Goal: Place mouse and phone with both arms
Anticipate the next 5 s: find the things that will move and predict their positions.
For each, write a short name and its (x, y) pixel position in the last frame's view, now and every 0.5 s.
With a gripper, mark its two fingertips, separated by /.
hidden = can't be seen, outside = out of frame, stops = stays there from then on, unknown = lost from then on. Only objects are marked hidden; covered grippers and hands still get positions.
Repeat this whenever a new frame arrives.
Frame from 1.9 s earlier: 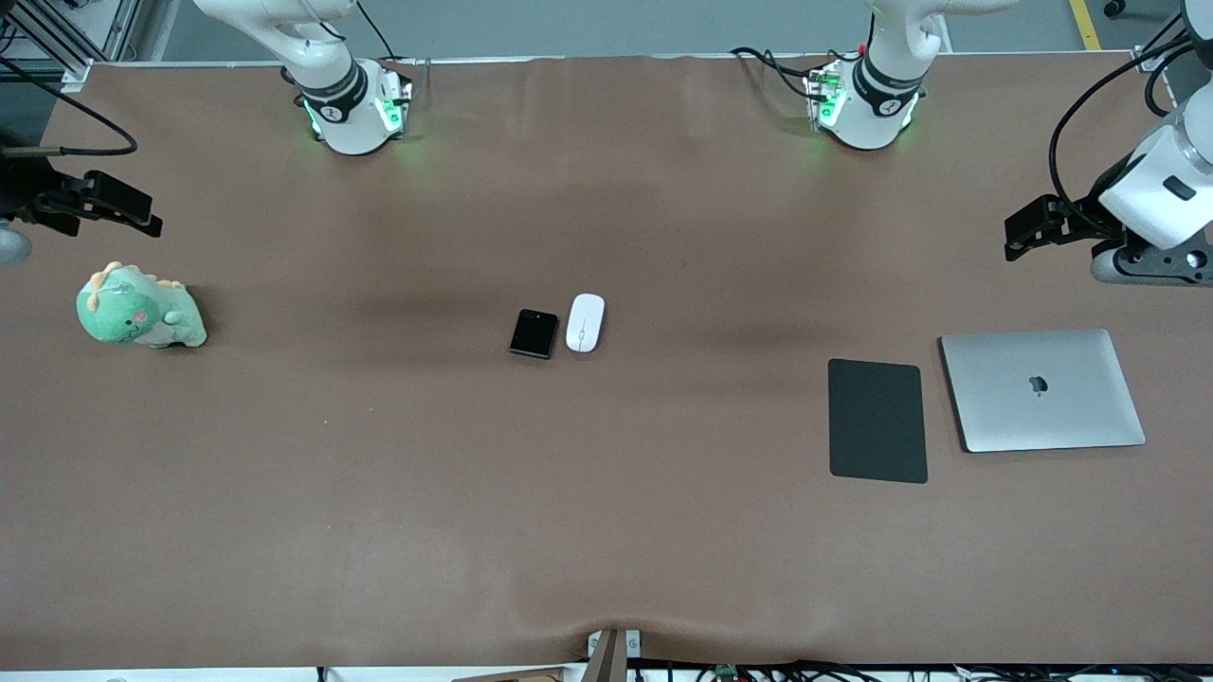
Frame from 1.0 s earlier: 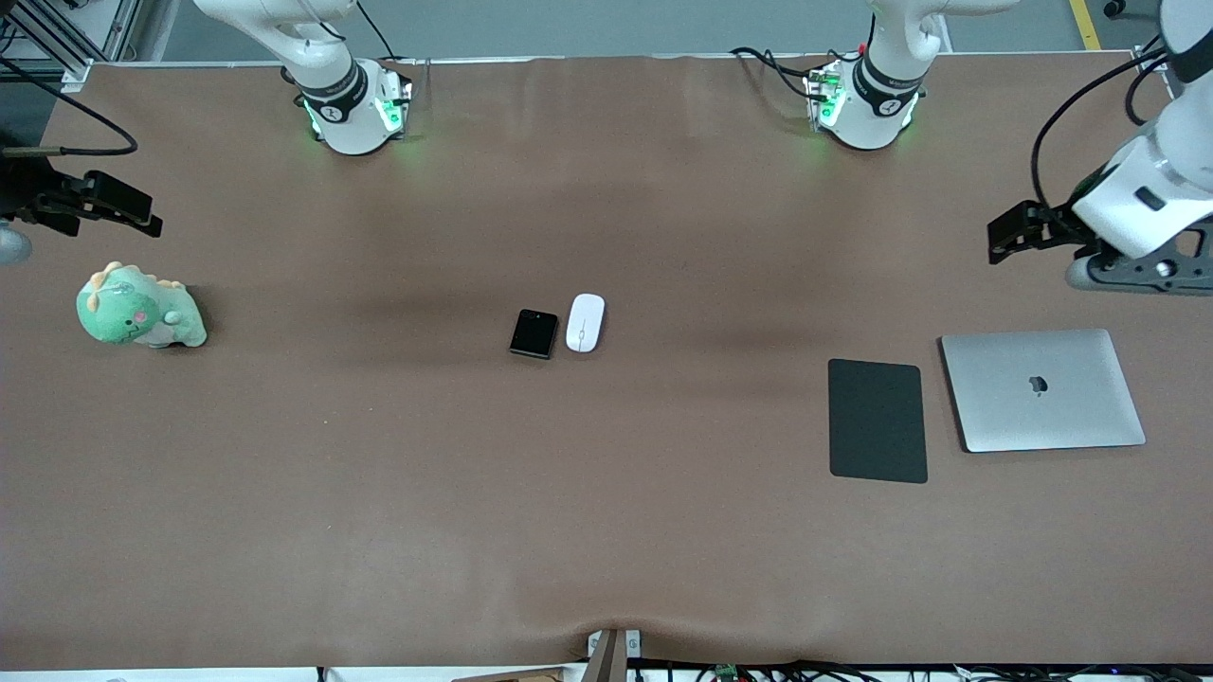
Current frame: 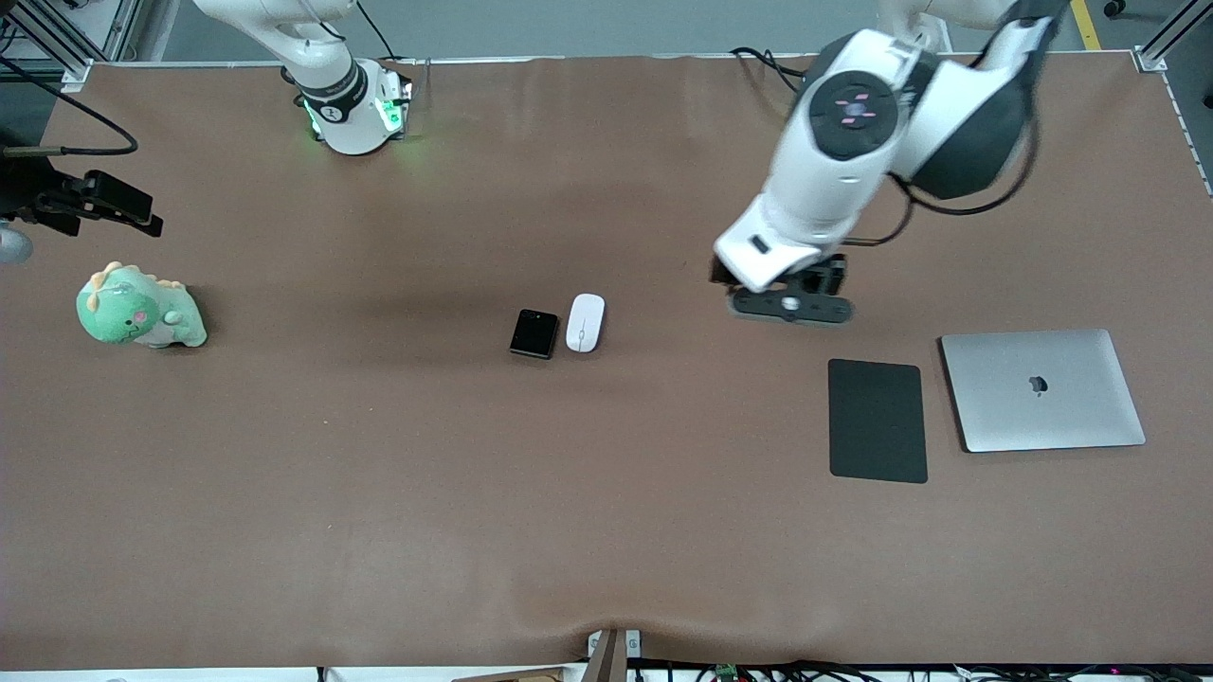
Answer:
white computer mouse: (586, 322) (586, 322) (586, 322) (586, 322) (586, 322) (586, 322) (586, 323) (596, 329) (606, 336) (645, 356) (742, 388)
robot's left gripper: (731, 290)/(798, 298) (632, 293)/(692, 301) (577, 303)/(630, 308) (554, 322)/(604, 329) (555, 327)/(604, 335) (560, 323)/(606, 332) (572, 326)/(601, 331) (578, 328)/(608, 333) (585, 338)/(618, 340) (615, 358)/(652, 358) (712, 398)/(752, 394)
robot's right gripper: (82, 229)/(159, 230) (82, 229)/(159, 229) (83, 229)/(159, 229) (83, 229)/(159, 230) (93, 231)/(170, 229) (98, 236)/(174, 235) (121, 245)/(195, 241) (168, 265)/(240, 259) (221, 296)/(290, 286) (303, 300)/(365, 285) (390, 320)/(448, 309)

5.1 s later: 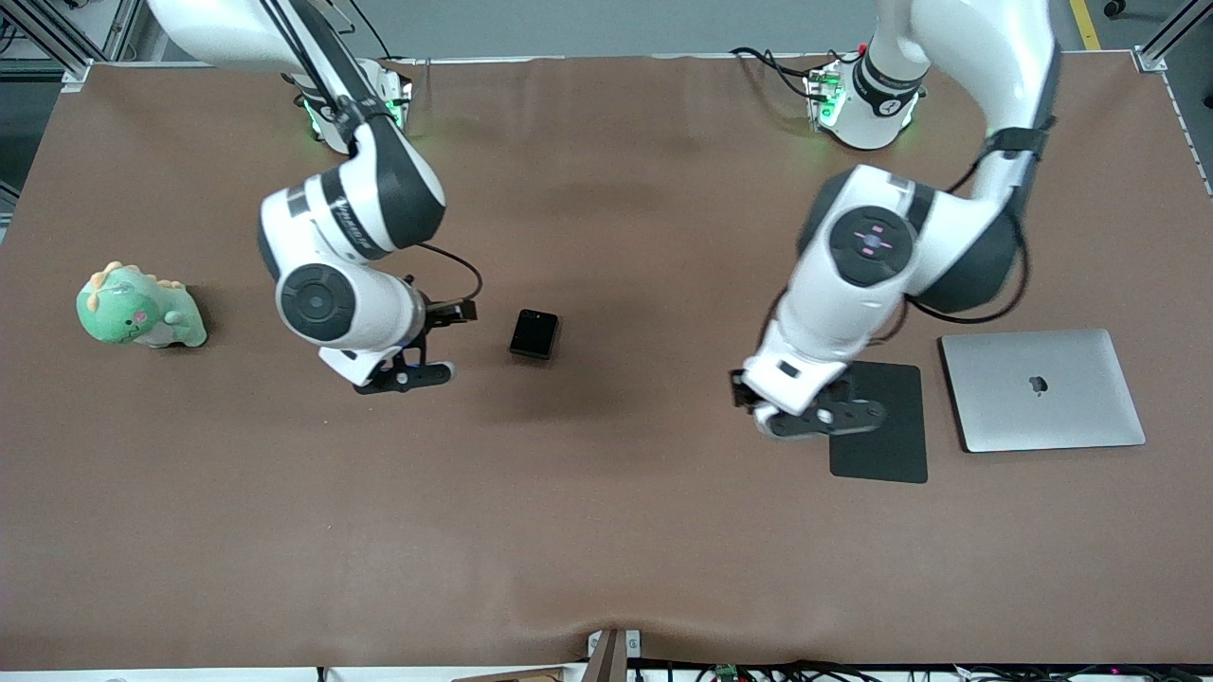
white computer mouse: (771, 398) (853, 419) (897, 435) (893, 439) stops
small black phone: (534, 333) (534, 333) (534, 333) (534, 333) (534, 333) (534, 333) (534, 333) (534, 333) (534, 333) (523, 332) (456, 326)
robot's left gripper: (748, 408)/(788, 403) (848, 434)/(887, 427) (880, 444)/(915, 444) (872, 447)/(906, 450) (868, 450)/(910, 455) (882, 453)/(937, 459) (926, 404)/(990, 410) (978, 323)/(1054, 329) (1023, 252)/(1104, 254) (1016, 225)/(1099, 230) (1010, 219)/(1092, 231)
robot's right gripper: (405, 323)/(462, 314) (466, 327)/(520, 326) (485, 331)/(534, 334) (496, 333)/(544, 339) (503, 336)/(549, 343) (509, 332)/(555, 340) (515, 332)/(561, 340) (515, 332)/(560, 340) (506, 329)/(552, 337) (511, 330)/(547, 337) (427, 323)/(468, 330)

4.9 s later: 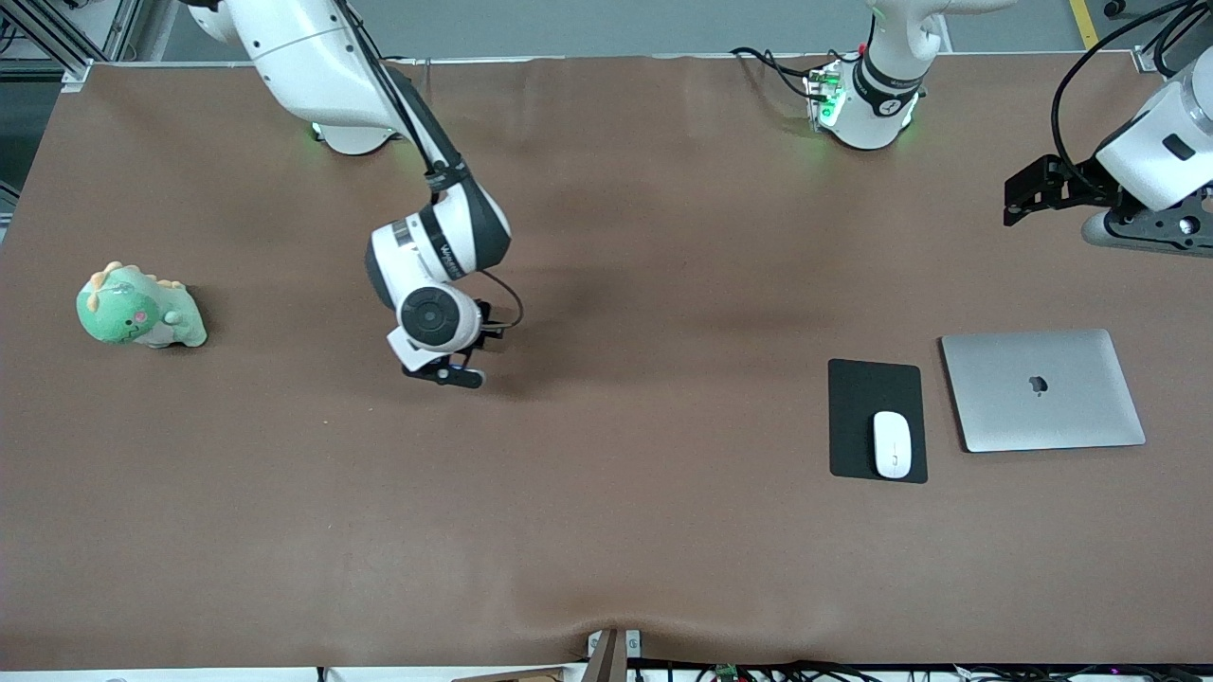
small black phone: (468, 324) (393, 333) (349, 336) (306, 338) (289, 338) stops
robot's right gripper: (443, 321)/(483, 328) (372, 334)/(412, 337) (310, 346)/(349, 343) (281, 346)/(319, 342) (264, 341)/(301, 340) (260, 338)/(306, 337) (218, 351)/(270, 348) (172, 375)/(234, 367) (105, 360)/(180, 352) (38, 261)/(127, 255) (31, 196)/(115, 202)

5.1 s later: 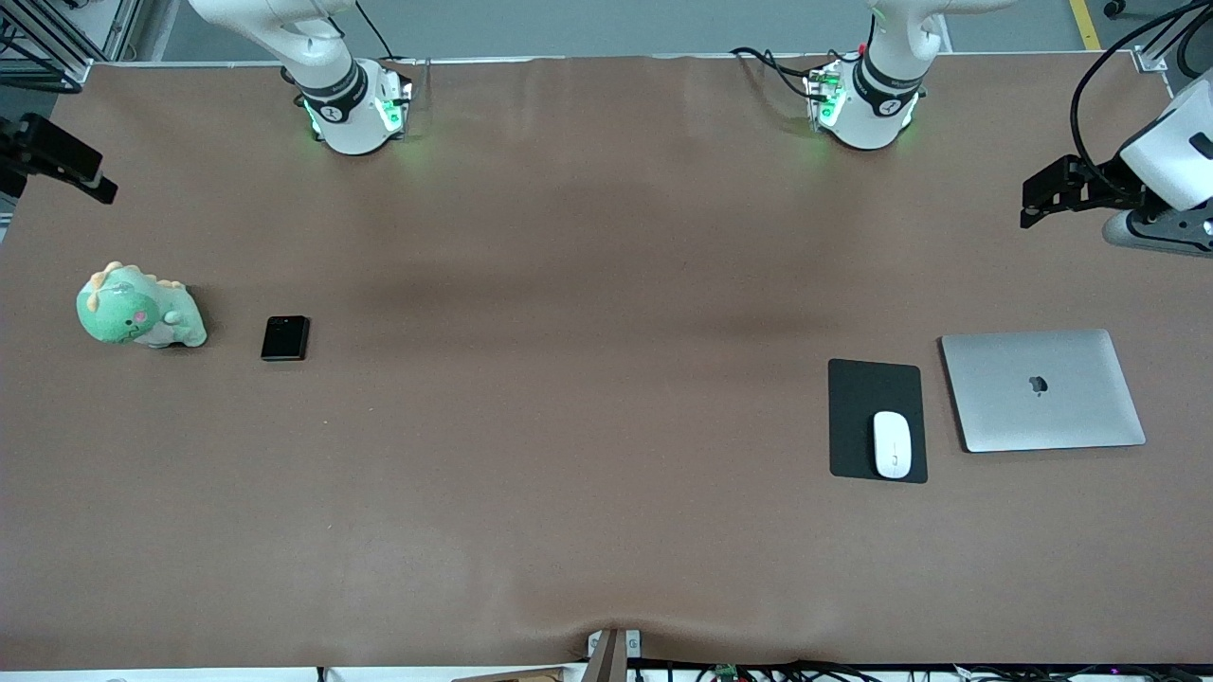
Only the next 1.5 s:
robot's right gripper: (28, 190)/(112, 196) (56, 218)/(137, 227) stops

